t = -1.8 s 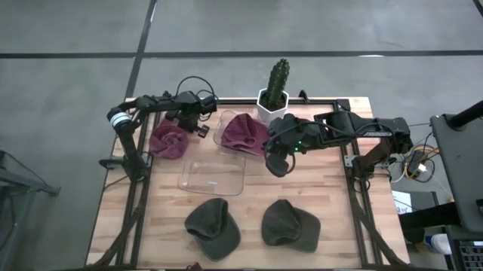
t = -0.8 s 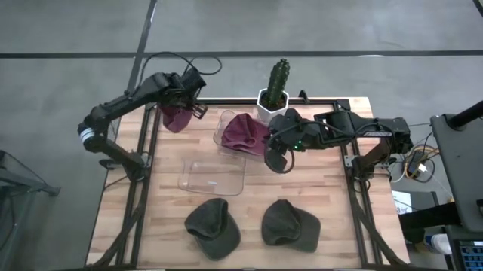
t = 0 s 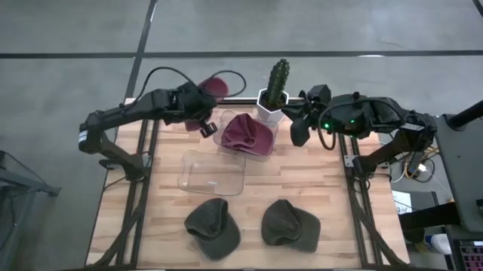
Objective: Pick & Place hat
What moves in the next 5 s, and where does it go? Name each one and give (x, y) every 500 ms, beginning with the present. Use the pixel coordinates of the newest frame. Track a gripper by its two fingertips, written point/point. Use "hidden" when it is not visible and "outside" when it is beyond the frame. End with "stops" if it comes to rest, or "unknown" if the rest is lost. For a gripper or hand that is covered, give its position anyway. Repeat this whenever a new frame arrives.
maroon cap: (206, 102) (217, 103) (222, 113) (229, 129) (231, 134) (232, 139) (230, 139) (225, 131) (219, 116) (217, 109) (221, 109)
robot's left gripper: (211, 108)/(211, 108) (216, 118)/(216, 118) (216, 131)/(216, 131) (219, 148)/(219, 148) (221, 154)/(221, 154) (222, 155)/(222, 155) (222, 155)/(222, 155) (220, 142)/(220, 146) (213, 123)/(213, 127) (209, 116)/(209, 120) (215, 117)/(216, 121)
robot's right gripper: (281, 109)/(283, 107) (276, 108)/(278, 106) (267, 108)/(272, 105) (252, 104)/(257, 103) (243, 117)/(248, 117) (240, 125)/(244, 126) (242, 127)/(242, 127) (240, 125)/(240, 125) (236, 103)/(237, 103) (234, 97)/(235, 97) (235, 98)/(235, 98)

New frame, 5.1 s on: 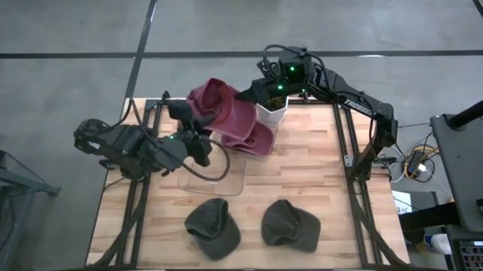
maroon cap: (222, 109) (225, 111) (223, 111) (222, 105) (219, 83) (210, 58) (205, 41) stops
robot's left gripper: (216, 115)/(217, 119) (218, 112)/(220, 117) (217, 105)/(220, 110) (205, 110)/(210, 117) (200, 112)/(205, 117) (197, 111)/(202, 115) (200, 97)/(205, 100) (206, 97)/(212, 99) (204, 83)/(211, 84) (210, 81)/(210, 81) (204, 78)/(205, 78)
robot's right gripper: (235, 98)/(235, 98) (235, 99)/(235, 99) (234, 97)/(234, 97) (237, 94)/(237, 94) (242, 80)/(242, 80) (239, 52)/(239, 52) (243, 42)/(243, 42) (246, 39)/(246, 39) (240, 44)/(241, 44) (241, 46)/(241, 46) (230, 69)/(233, 65)

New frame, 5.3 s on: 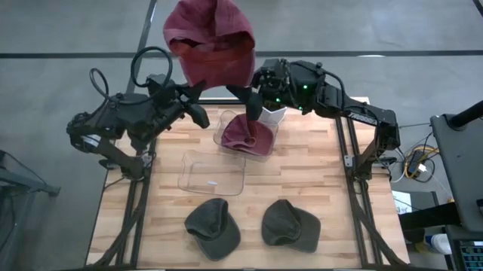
maroon cap: (211, 41) (217, 69) (224, 105) (233, 145) (245, 168) (243, 178) (238, 184) (239, 184) (239, 185) stops
robot's left gripper: (202, 79)/(202, 79) (199, 91)/(199, 91) (199, 123)/(199, 123) (202, 150)/(202, 150) (215, 164)/(215, 164) (215, 167)/(215, 167) (209, 174)/(209, 174) (211, 173)/(211, 174) (210, 173)/(210, 174) (211, 174)/(210, 174) (210, 167)/(210, 169)
robot's right gripper: (229, 84)/(235, 75) (246, 110)/(253, 98) (280, 122)/(285, 110) (290, 124)/(293, 113) (267, 126)/(268, 116) (245, 149)/(245, 139) (238, 152)/(237, 141) (232, 156)/(231, 146) (227, 166)/(227, 158) (227, 168)/(227, 167) (230, 166)/(230, 166)

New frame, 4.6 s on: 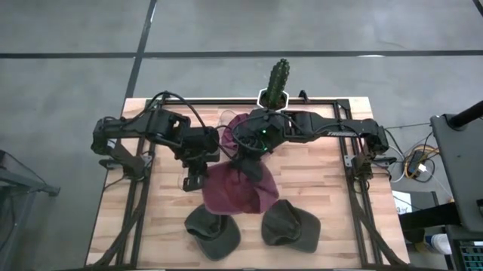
maroon cap: (239, 188) (240, 188) (242, 173) (244, 137) (247, 132) (254, 143) (262, 161) (262, 176) (263, 178) (266, 185) (261, 185)
robot's left gripper: (211, 174)/(211, 175) (209, 165)/(210, 168) (210, 139)/(211, 147) (202, 121)/(203, 129) (202, 121)/(203, 129) (201, 117)/(203, 125) (213, 130)/(214, 137) (233, 158)/(234, 165) (233, 165)/(234, 171) (235, 163)/(236, 170) (234, 159)/(235, 165)
robot's right gripper: (227, 168)/(227, 167) (232, 167)/(232, 167) (232, 152)/(232, 152) (238, 114)/(239, 114) (238, 114)/(239, 114) (242, 116)/(242, 116) (251, 151)/(251, 150) (250, 161)/(250, 161) (252, 161)/(251, 160) (251, 164)/(250, 164) (249, 166)/(249, 165)

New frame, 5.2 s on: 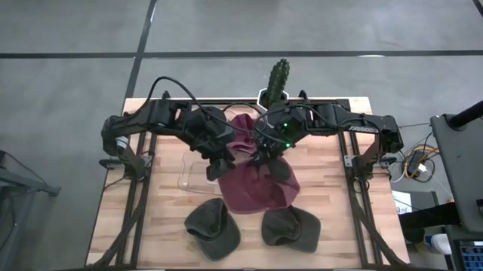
maroon cap: (259, 185) (256, 187) (245, 180) (231, 158) (220, 121) (208, 58) (213, 44) (223, 44) (228, 50) (240, 76) (246, 110)
robot's left gripper: (234, 159)/(235, 166) (238, 163)/(238, 164) (233, 160)/(233, 160) (217, 139)/(217, 140) (201, 115)/(201, 115) (172, 60)/(172, 60) (183, 49)/(184, 50) (187, 51)/(187, 51) (189, 58)/(192, 61) (183, 63)/(191, 70) (184, 69)/(191, 76)
robot's right gripper: (248, 165)/(248, 165) (244, 163)/(244, 163) (247, 166)/(245, 161) (251, 165)/(249, 155) (249, 131)/(250, 121) (255, 83)/(260, 76) (235, 73)/(239, 67) (234, 72)/(234, 71) (240, 78)/(240, 78) (261, 85)/(261, 85) (267, 116)/(267, 116)

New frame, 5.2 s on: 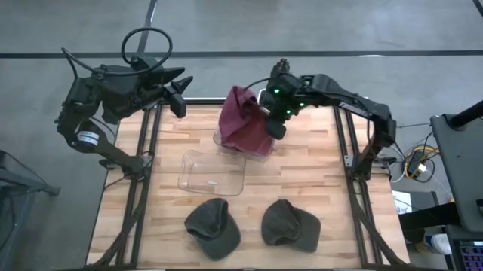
maroon cap: (246, 123) (248, 131) (250, 136) stops
robot's left gripper: (184, 69)/(192, 76) (185, 69)/(192, 76) (185, 69)/(192, 76) (185, 69)/(192, 76) (187, 71)/(194, 78) (193, 77)/(199, 84) (198, 83)/(204, 91) stops
robot's right gripper: (266, 121)/(266, 121) (266, 128)/(266, 127) (265, 132)/(266, 129) (268, 127)/(273, 119) (284, 163)/(287, 155) (303, 197)/(307, 187) (306, 207)/(309, 198) (301, 216)/(304, 208) (301, 218)/(304, 211) (302, 216)/(302, 216) (302, 213)/(302, 212)

